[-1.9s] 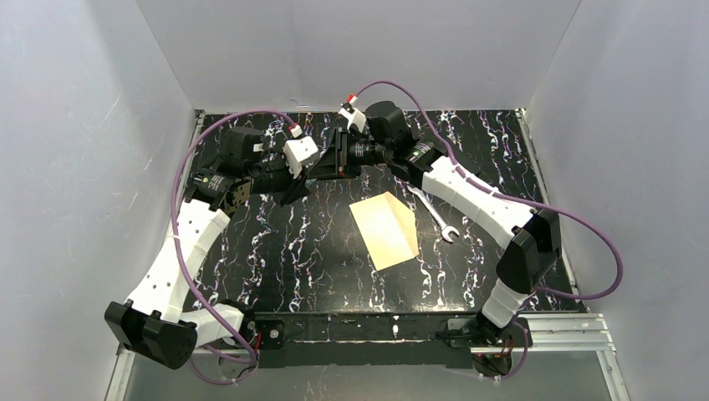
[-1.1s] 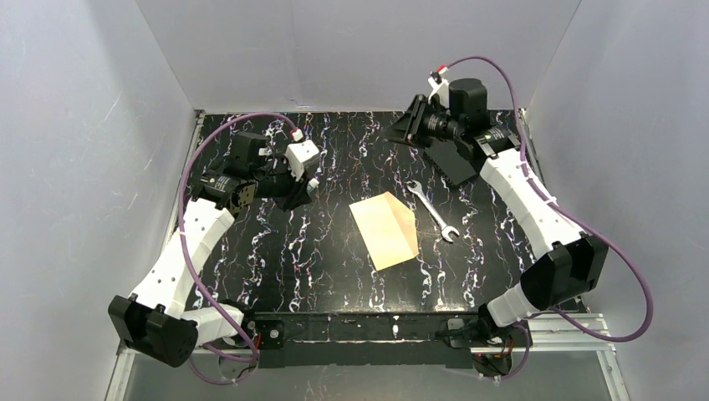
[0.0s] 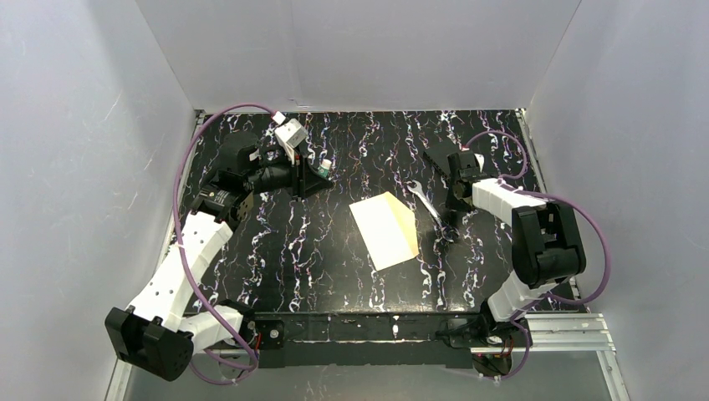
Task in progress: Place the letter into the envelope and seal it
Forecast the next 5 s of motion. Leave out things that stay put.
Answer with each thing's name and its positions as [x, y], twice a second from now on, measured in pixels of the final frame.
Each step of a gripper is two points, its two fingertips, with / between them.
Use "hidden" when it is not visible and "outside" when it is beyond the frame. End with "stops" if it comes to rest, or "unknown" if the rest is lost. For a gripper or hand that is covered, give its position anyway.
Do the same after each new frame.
green and white glue stick: [322, 172] [322, 172] [317, 154] [312, 136] [312, 133] [311, 132] stops
robot's left gripper: [330, 179]/[333, 182] [329, 180]/[332, 183] [330, 166]/[333, 168] [324, 137]/[325, 133] [324, 131]/[324, 126] [323, 133]/[323, 128] [323, 132]/[323, 127] [321, 131]/[321, 125] [316, 128]/[317, 114] [316, 121]/[317, 118] [328, 113]/[329, 113]
robot's right gripper: [453, 207]/[458, 208] [447, 208]/[457, 210] [436, 186]/[454, 191] [347, 167]/[366, 160] [311, 156]/[329, 147] [312, 145]/[329, 138] [310, 141]/[322, 136] [313, 138]/[316, 136] stops

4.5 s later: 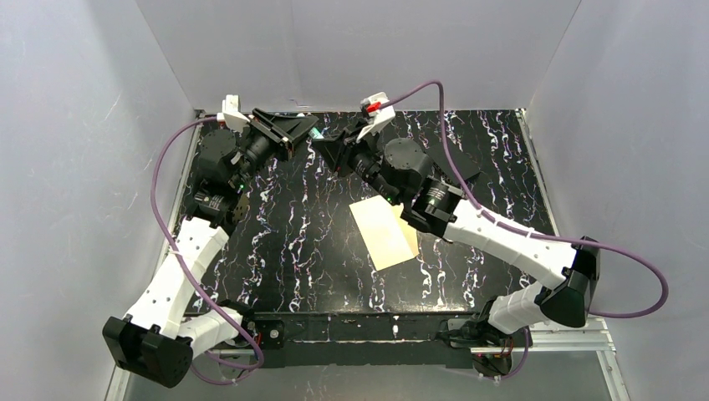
robot's left gripper: [316, 121]/[317, 117] [330, 113]/[331, 114] [334, 124]/[335, 128] [305, 105]/[306, 103] [307, 110]/[308, 107] [306, 109]/[307, 106] [311, 113]/[312, 111] [310, 111]/[311, 108] [308, 110]/[309, 107] [322, 114]/[322, 118] [321, 138]/[319, 145]
robot's right gripper: [315, 140]/[319, 139] [316, 142]/[318, 140] [311, 159]/[314, 149] [301, 159]/[324, 145] [297, 136]/[320, 127] [302, 130]/[309, 127] [314, 137]/[340, 124] [311, 137]/[325, 129] [311, 132]/[311, 132] [315, 145]/[316, 143] [311, 171]/[309, 169]

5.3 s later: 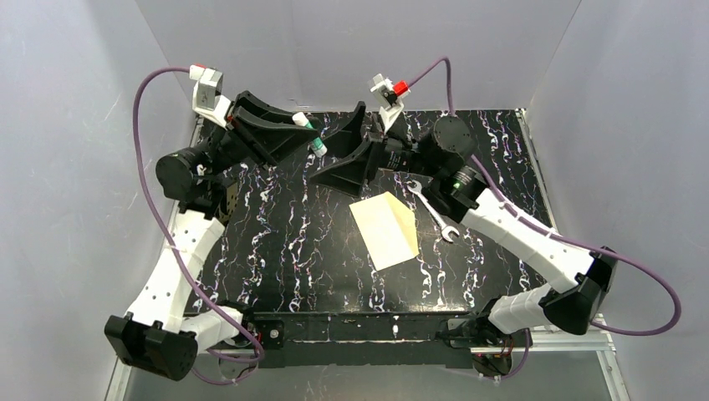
robot's left gripper: [318, 122]/[318, 127] [311, 106]/[311, 107] [312, 106]/[312, 107] [318, 136]/[317, 143] [316, 115]/[316, 117] [312, 117]/[310, 113] [312, 119]/[309, 114] [311, 116]/[308, 110] stops
robot's right gripper: [308, 173]/[309, 148] [311, 145]/[326, 125] [309, 133]/[310, 132] [309, 165]/[308, 162] [324, 158]/[334, 128] [305, 147]/[329, 116] [303, 131]/[321, 111] [304, 132]/[317, 117] [298, 133]/[316, 114] [300, 129]/[315, 113] [304, 124]/[309, 118]

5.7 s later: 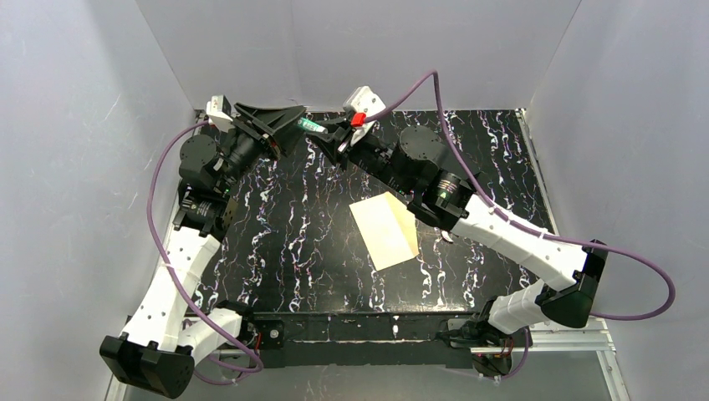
robot's left gripper: [307, 118]/[303, 106] [306, 114]/[304, 110] [306, 114]/[304, 109] [305, 114]/[302, 109] [308, 122]/[300, 103] [296, 173]/[307, 158] [334, 218]/[345, 211] [360, 211]/[365, 209] [365, 221]/[367, 220] [363, 225]/[366, 223] [362, 226]/[364, 225]
robot's right gripper: [307, 131]/[312, 125] [303, 136]/[316, 121] [297, 135]/[308, 123] [293, 131]/[303, 119] [296, 123]/[302, 117] [345, 157]/[351, 155] [386, 234]/[392, 234] [387, 226]/[393, 226] [385, 230]/[391, 230] [384, 230]/[389, 229] [380, 224]/[386, 223]

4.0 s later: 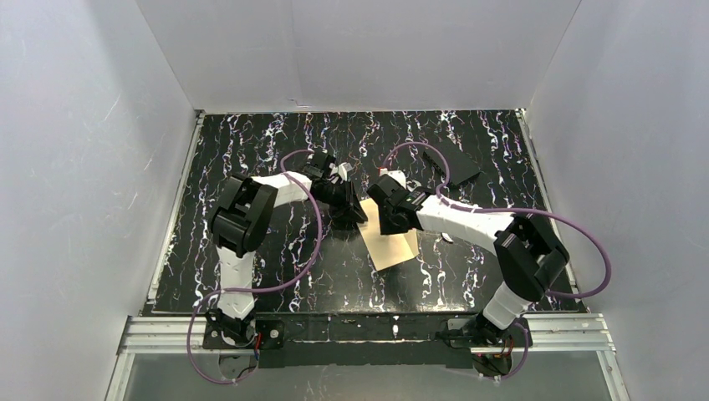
tan paper envelope: [385, 230] [386, 231] [387, 231] [387, 233] [387, 238] [386, 238] [385, 238] [383, 241] [379, 245] stops
robot's right gripper: [386, 230]/[391, 230] [384, 230]/[389, 229] [380, 224]/[386, 223] [381, 227]/[387, 226] [383, 240]/[388, 238] [384, 242]/[390, 240] [386, 231]/[392, 230] [386, 238]/[391, 237] [381, 248]/[386, 246] [380, 241]/[386, 239] [386, 230]/[391, 229]

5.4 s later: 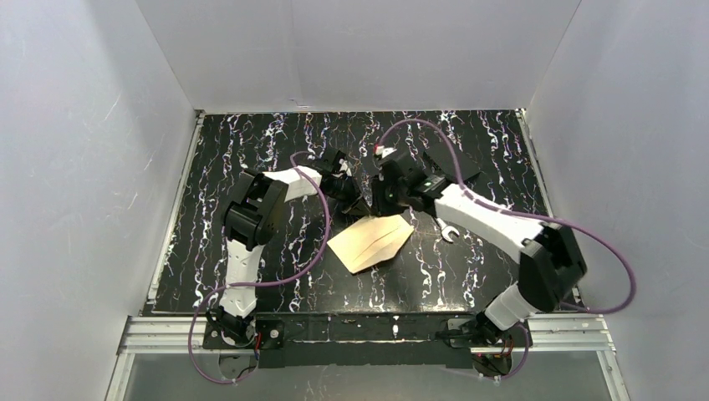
robot's left gripper: [372, 215]/[373, 214] [356, 204]/[367, 197] [334, 223]/[349, 218] [332, 226]/[348, 221] [331, 228]/[347, 223] [339, 231]/[348, 227] [347, 244]/[354, 240] [347, 244]/[352, 242] [349, 244]/[353, 242] [349, 243]/[353, 241] [349, 230]/[351, 229]
robot's right gripper: [373, 213]/[378, 212] [403, 208]/[408, 210] [405, 191]/[407, 195] [404, 197]/[406, 202] [411, 199]/[418, 212] [427, 243]/[428, 244] [406, 253]/[408, 255] [393, 230]/[394, 231] [377, 229]/[378, 230] [372, 231]/[374, 231] [370, 232]/[372, 232]

